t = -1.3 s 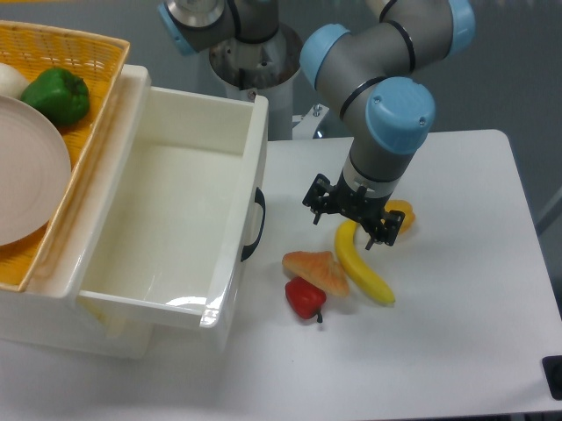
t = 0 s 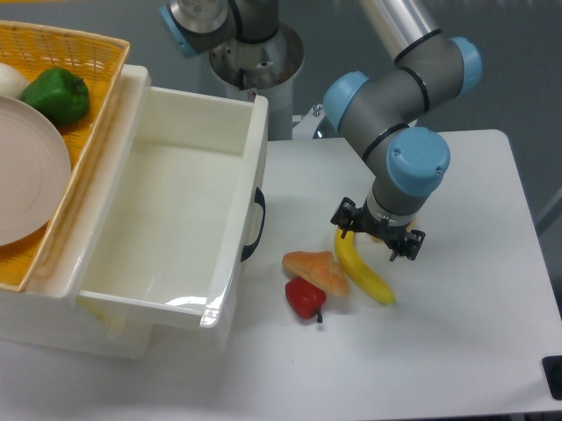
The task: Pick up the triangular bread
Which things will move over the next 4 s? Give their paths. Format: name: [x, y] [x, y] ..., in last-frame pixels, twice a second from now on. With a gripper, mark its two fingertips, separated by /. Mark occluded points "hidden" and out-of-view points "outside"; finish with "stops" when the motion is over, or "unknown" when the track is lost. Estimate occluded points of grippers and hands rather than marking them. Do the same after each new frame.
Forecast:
triangular bread: [318, 271] [318, 271] [318, 271] [318, 271] [318, 271] [319, 270] [324, 268] [327, 259] [330, 244]
red bell pepper: [305, 298] [305, 298] [305, 298] [305, 298] [305, 298] [301, 300] [294, 304] stops
black robot gripper: [342, 237]/[392, 261] [335, 247]/[382, 270] [320, 261]/[365, 285] [313, 264]/[357, 287] [306, 267]/[350, 289] [315, 271]/[343, 286] [325, 274]/[340, 282] [330, 266]/[338, 271] [330, 249]/[338, 254]

